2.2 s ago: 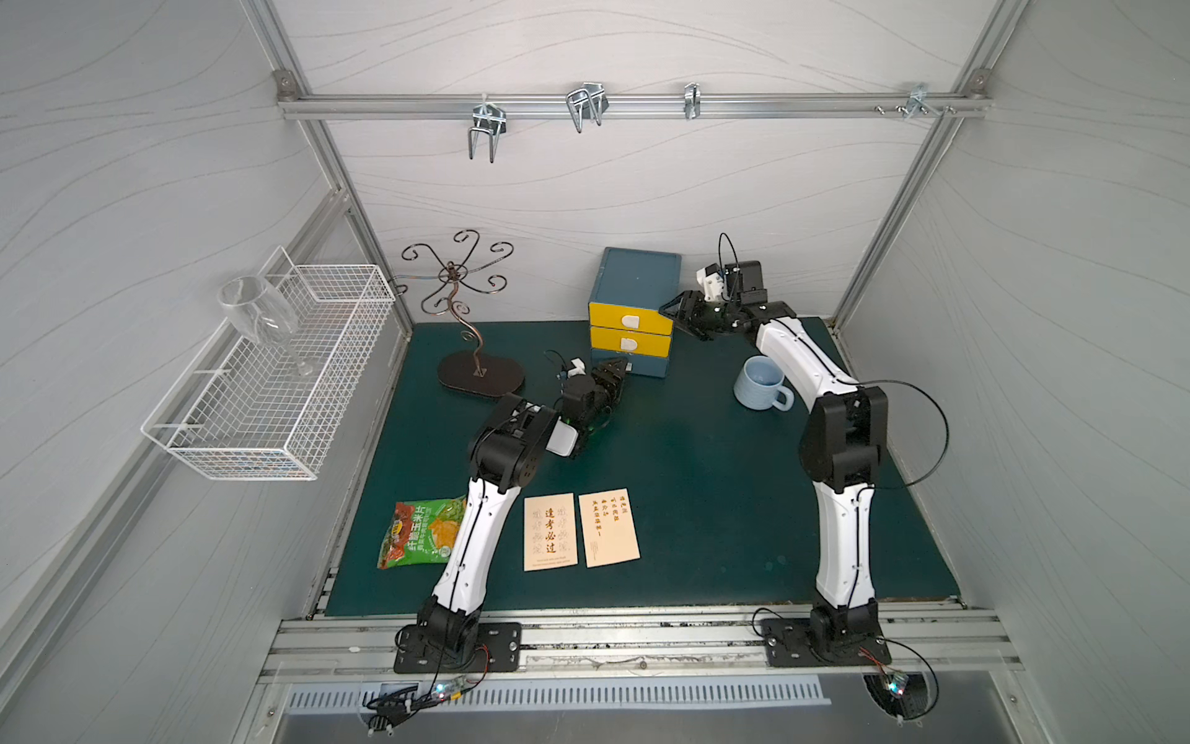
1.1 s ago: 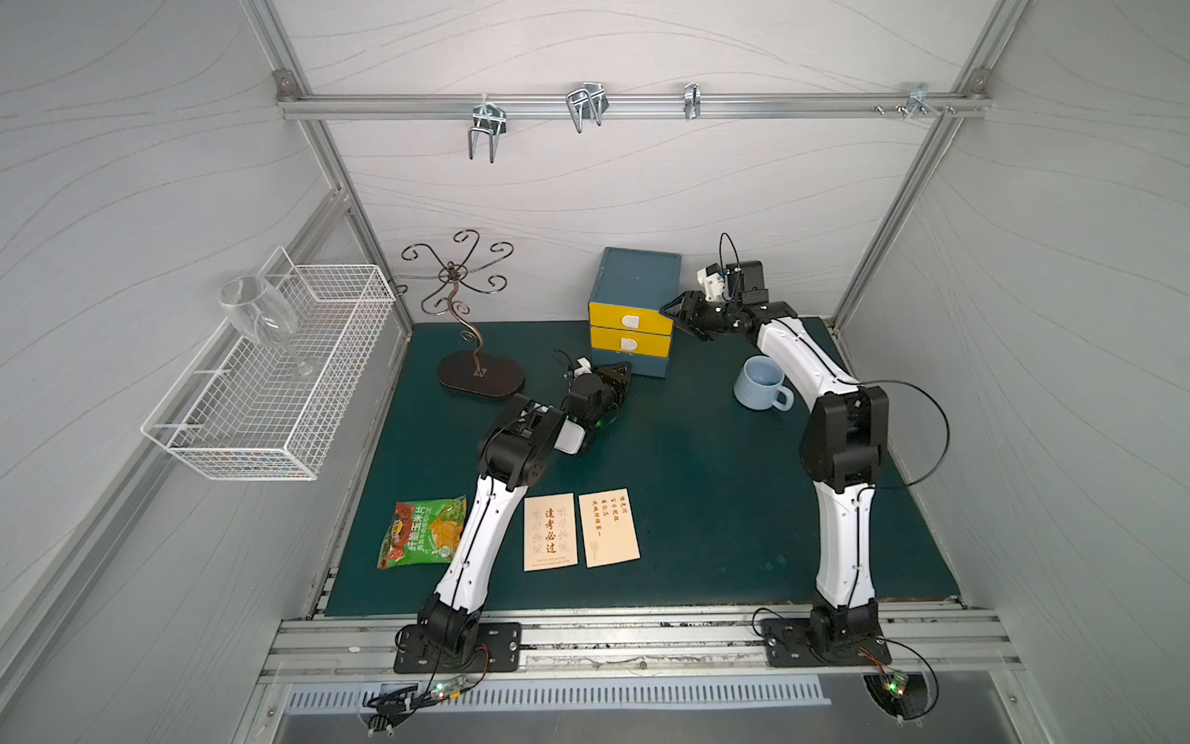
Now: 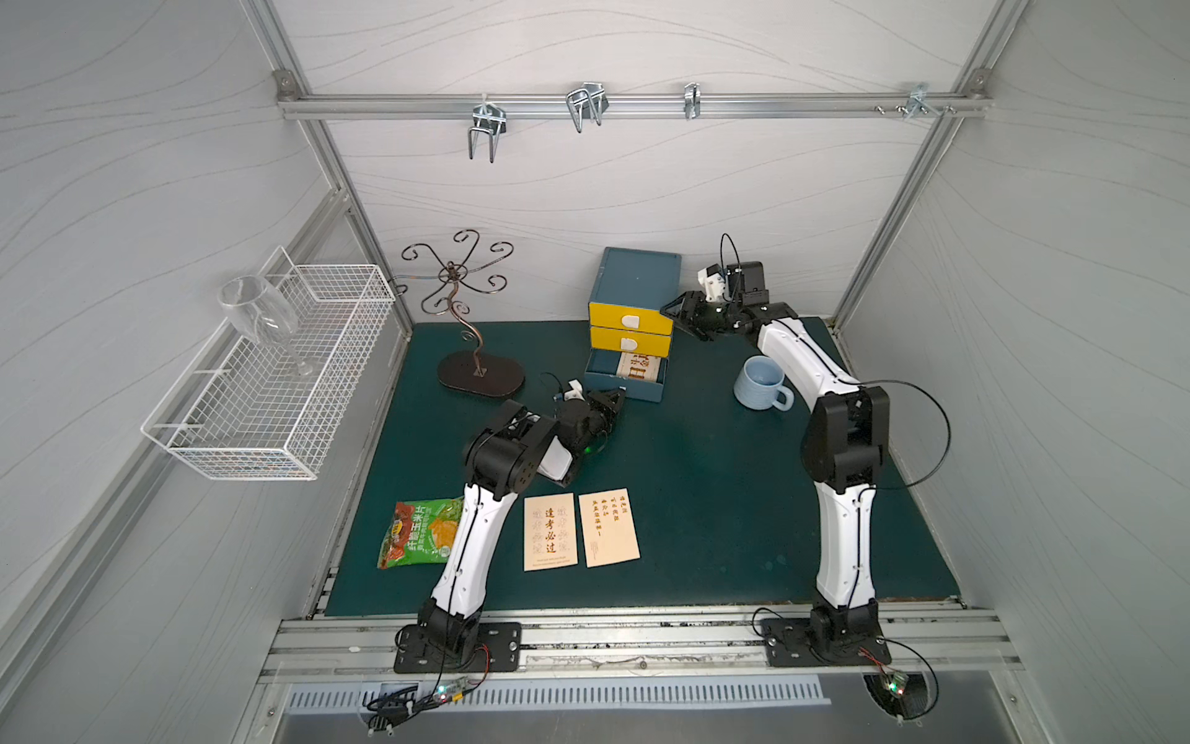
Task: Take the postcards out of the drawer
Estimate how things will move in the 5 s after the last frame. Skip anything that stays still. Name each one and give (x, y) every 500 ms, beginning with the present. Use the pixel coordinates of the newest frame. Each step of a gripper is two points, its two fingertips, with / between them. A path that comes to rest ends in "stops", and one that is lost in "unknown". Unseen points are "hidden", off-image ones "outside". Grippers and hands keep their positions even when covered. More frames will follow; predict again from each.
robot's left gripper: (624, 393)/(624, 392) (620, 407)/(620, 407) (621, 416)/(621, 416) (619, 421)/(621, 415) (615, 416)/(620, 403) (615, 381)/(629, 371) (610, 391)/(630, 386) stops
robot's right gripper: (662, 311)/(675, 323) (663, 311)/(675, 323) (662, 311)/(675, 323) (663, 312)/(675, 323) (664, 311)/(677, 324) (669, 324)/(685, 338) (676, 320)/(694, 335) (679, 349)/(700, 363) (658, 370)/(679, 380) (653, 385)/(673, 393) (651, 391)/(662, 395)

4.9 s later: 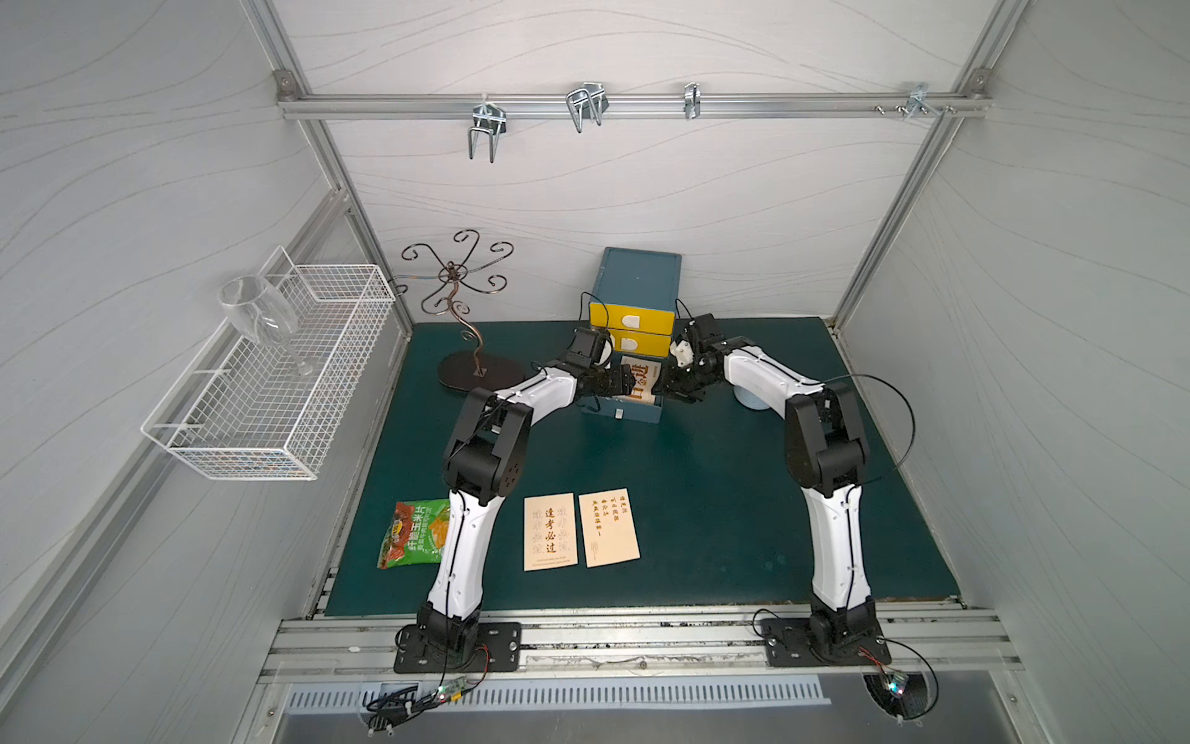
robot's left gripper: (612, 384)/(636, 383) (612, 387)/(637, 386) (611, 387)/(636, 386) (609, 385)/(636, 385) (612, 391)/(638, 389) (620, 391)/(645, 387) (620, 388)/(643, 382) (620, 386)/(643, 378) (626, 379)/(647, 370) stops

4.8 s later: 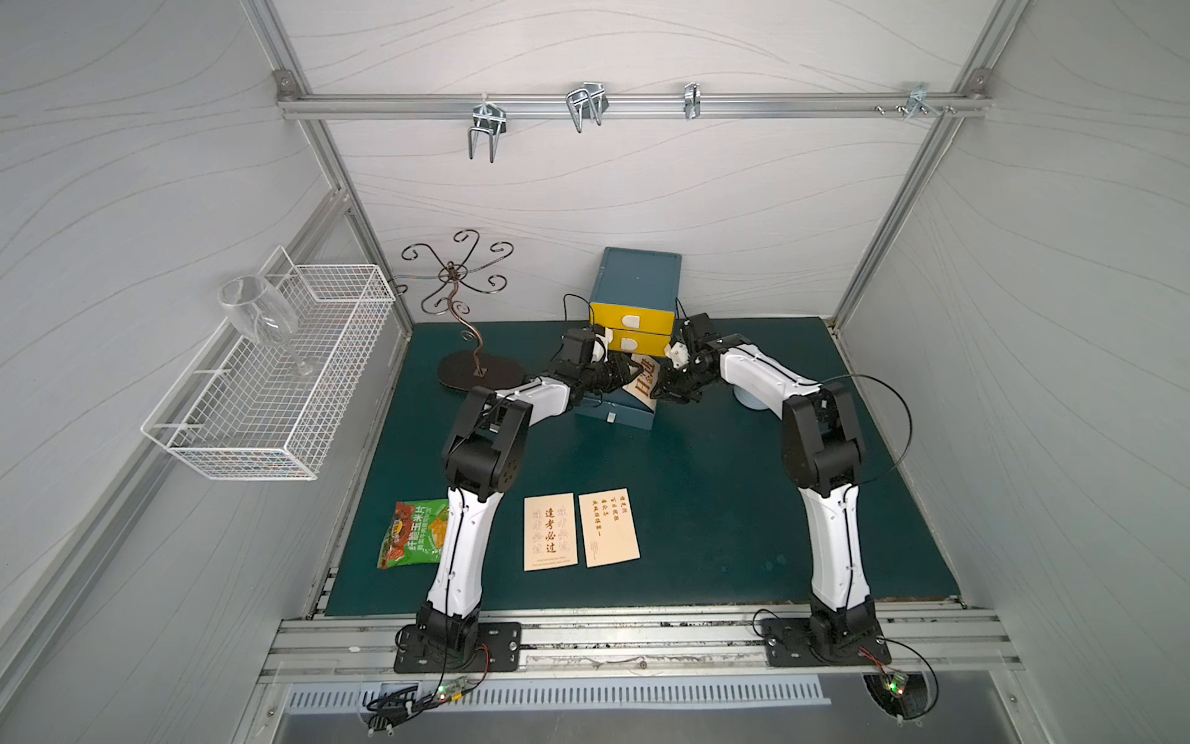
cream postcard with large red characters: (642, 381) (640, 381) (636, 379) (637, 372) (648, 386) (666, 408) (672, 414) (676, 421) (669, 431) (670, 450) (678, 473)
robot's left gripper: (635, 374)/(644, 369) (631, 380)/(631, 379) (627, 376)/(627, 376) (629, 362)/(629, 362) (634, 384)/(634, 384) (651, 413)/(651, 413) (664, 413)/(664, 412) (661, 423)/(661, 423) (653, 433)/(653, 433) (648, 447)/(649, 445) (637, 435)/(643, 431)
robot's right gripper: (650, 396)/(657, 398) (647, 395)/(659, 399) (646, 380)/(678, 392) (657, 363)/(688, 376) (688, 382)/(703, 403) (690, 405)/(695, 424) (684, 411)/(684, 420) (684, 409)/(684, 409) (672, 415)/(672, 415) (671, 440)/(671, 440) (679, 455)/(679, 456)

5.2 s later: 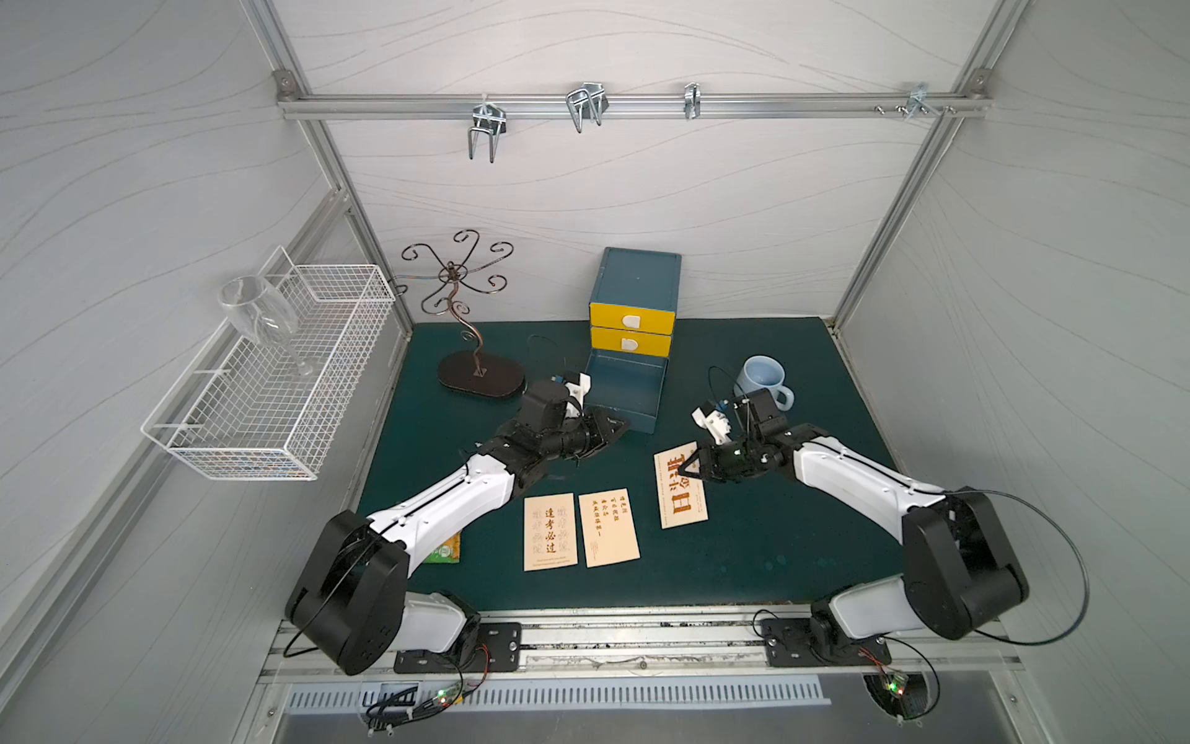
cream postcard with large red characters: (681, 485) (672, 515) stops
robot's left gripper: (621, 427)/(629, 422) (607, 426)/(617, 419) (606, 428)/(616, 422) (602, 434)/(613, 427) (602, 436)/(612, 428) (601, 437)/(612, 430) (601, 441)/(613, 433) (607, 440)/(622, 432) (611, 436)/(626, 428) (619, 420)/(633, 410) (627, 399)/(639, 389)
robot's right gripper: (679, 473)/(679, 473) (671, 509)/(671, 509) (668, 509)/(668, 509) (662, 505)/(673, 506) (666, 503)/(682, 503) (671, 503)/(689, 503) (686, 482)/(710, 486) (684, 401)/(716, 413) (681, 405)/(710, 420) (683, 414)/(713, 430) (685, 417)/(714, 433)

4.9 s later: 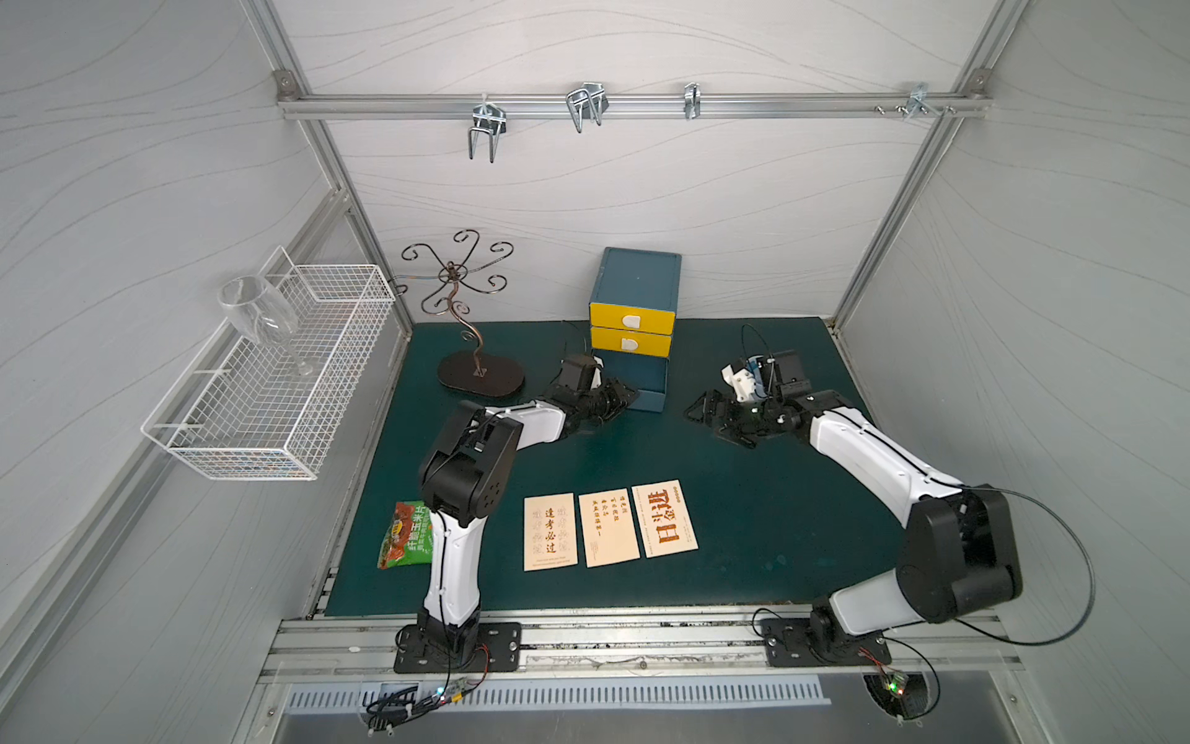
robot's left gripper: (625, 403)/(638, 393) (631, 397)/(643, 386) (635, 386)/(646, 375) (622, 394)/(633, 382) (600, 390)/(610, 380) (605, 382)/(614, 371) (608, 373)/(616, 362) (610, 368)/(618, 356) (597, 384)/(606, 370) (538, 364)/(554, 351) (462, 438)/(505, 425)
robot's right gripper: (684, 415)/(714, 432) (687, 422)/(716, 439) (688, 425)/(717, 442) (680, 423)/(709, 442) (663, 399)/(686, 420) (662, 400)/(685, 422) (664, 401)/(688, 424) (668, 403)/(691, 425) (686, 394)/(711, 417) (725, 396)/(755, 416) (747, 429)/(788, 430)

